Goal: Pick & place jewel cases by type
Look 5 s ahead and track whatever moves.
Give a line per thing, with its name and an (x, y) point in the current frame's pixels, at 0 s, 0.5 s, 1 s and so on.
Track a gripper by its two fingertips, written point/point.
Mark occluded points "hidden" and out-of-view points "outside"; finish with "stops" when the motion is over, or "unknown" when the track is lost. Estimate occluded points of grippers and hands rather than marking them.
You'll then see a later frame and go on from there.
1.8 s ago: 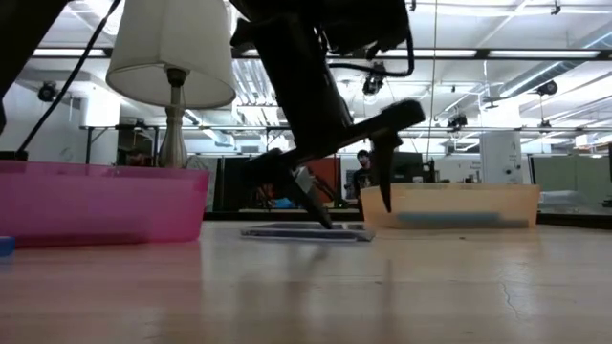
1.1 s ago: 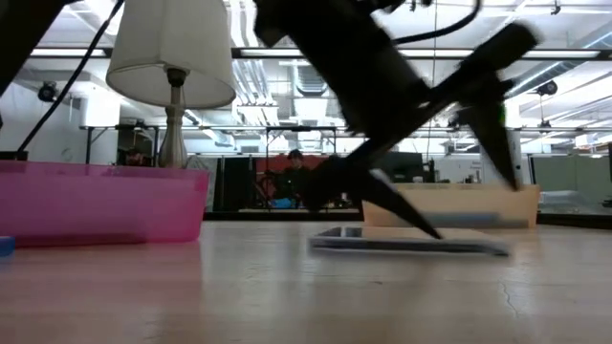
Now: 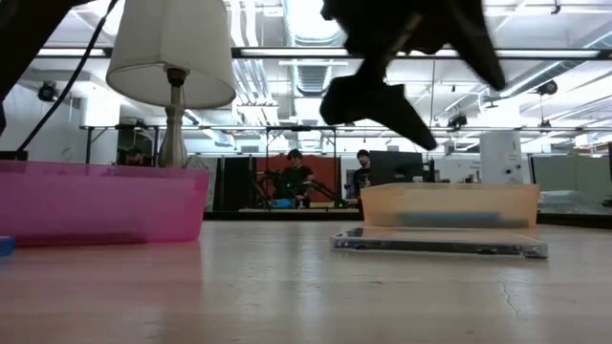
robot's left gripper: (433, 138)/(495, 82) (360, 135)/(387, 70) (315, 147)/(324, 82) (326, 138)/(334, 74) (322, 166)/(332, 109) (323, 209)/(347, 162) (323, 220)/(356, 182) (323, 243)/(359, 206) (329, 242)/(365, 203) (334, 241)/(370, 199) (349, 228)/(386, 183)
robot's right gripper: outside outside outside/(501, 25) (509, 45)/(537, 91) (510, 72)/(549, 128) (510, 100)/(551, 154) (501, 117)/(541, 165) (496, 138)/(541, 186) (488, 177)/(536, 224) (488, 193)/(539, 238) (481, 197)/(533, 240)

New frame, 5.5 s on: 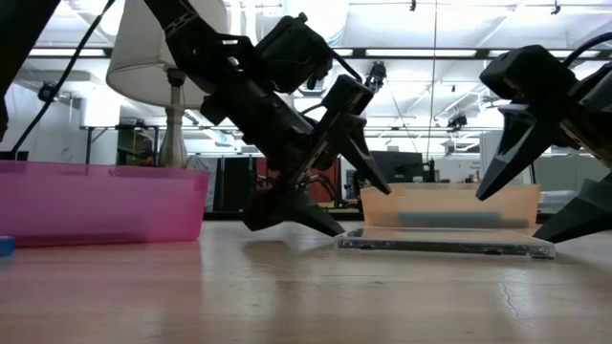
clear CD jewel case: (444, 242) (451, 243) (439, 240) (425, 218) (412, 196) (414, 179) (431, 176) (430, 172) (429, 167) (441, 161) (431, 88)
robot's left gripper: (348, 240)/(386, 198) (356, 236)/(392, 195) (355, 238)/(390, 196) (353, 238)/(389, 196) (350, 240)/(386, 199) (349, 241)/(385, 200) (355, 239)/(389, 195) (353, 239)/(387, 198) (352, 238)/(386, 195) (353, 215)/(386, 169) (339, 114)/(363, 65)
robot's right gripper: (481, 198)/(532, 240) (478, 200)/(530, 242) (457, 188)/(506, 230) (440, 160)/(484, 204) (428, 129)/(468, 172) (410, 104)/(445, 146) (388, 123)/(425, 161) (397, 132)/(431, 165) (408, 142)/(424, 157) (417, 141)/(420, 144) (422, 78)/(424, 81)

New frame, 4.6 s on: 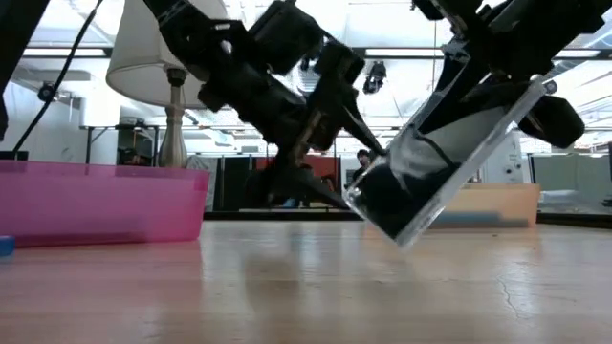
clear CD jewel case: (444, 160) (428, 71) (420, 24) (373, 8) (251, 4) hidden hidden hidden hidden (192, 1) (205, 5)
robot's left gripper: (354, 198)/(385, 150) (338, 90)/(358, 40) (309, 30)/outside outside outside outside outside outside outside outside outside
robot's right gripper: (417, 134)/(420, 137) (423, 63)/(425, 66) (428, 11)/(429, 15) outside outside outside outside outside outside outside outside

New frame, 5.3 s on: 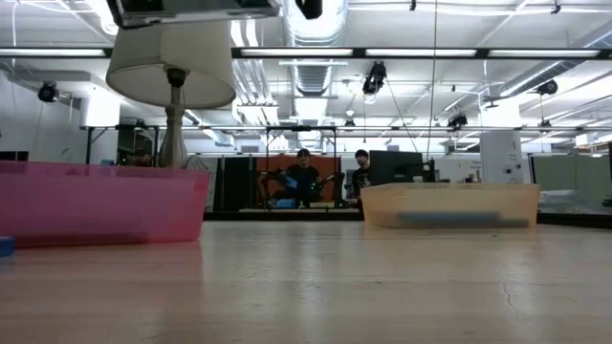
clear CD jewel case: (197, 8) (148, 57) (99, 117) (72, 164) (69, 182) (68, 207) (67, 222) stops
robot's left gripper: outside (140, 34)/(140, 34) (97, 98)/(97, 98) (46, 148)/(46, 148) (45, 157)/(44, 154) (81, 159)/(82, 137) (95, 110)/(116, 74) (88, 85)/(131, 50) outside/(73, 62) outside outside

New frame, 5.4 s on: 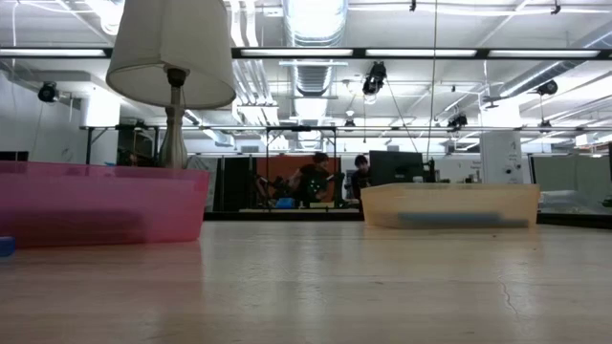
blue Blu-ray case: (5, 246) (6, 246) (7, 247) (23, 253) (59, 267) (86, 278) (86, 278) (98, 281) (164, 276) (284, 255) (308, 250)
robot's left gripper: outside outside outside outside outside outside/(99, 194) outside outside (69, 271)/(225, 195) (302, 224)/(380, 172) (343, 210)/(410, 159)

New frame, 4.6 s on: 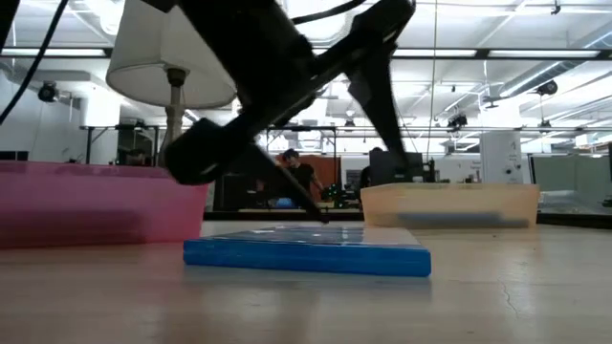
robot's left gripper: (324, 216)/(396, 162) (338, 205)/(407, 154) (248, 185)/(314, 153) (248, 182)/(312, 152) (250, 189)/(306, 158) (231, 213)/(290, 186) (225, 187)/(254, 176) (237, 184)/(237, 184) (233, 192)/(233, 192) (212, 211)/(212, 211) (221, 241)/(221, 241)
robot's right gripper: outside outside outside/(525, 54) (472, 18)/(515, 76) (437, 101)/(489, 153) (389, 115)/(442, 167) (394, 113)/(447, 164) (418, 141)/(471, 188) (416, 147)/(474, 195) (404, 151)/(460, 196) (391, 160)/(443, 200)

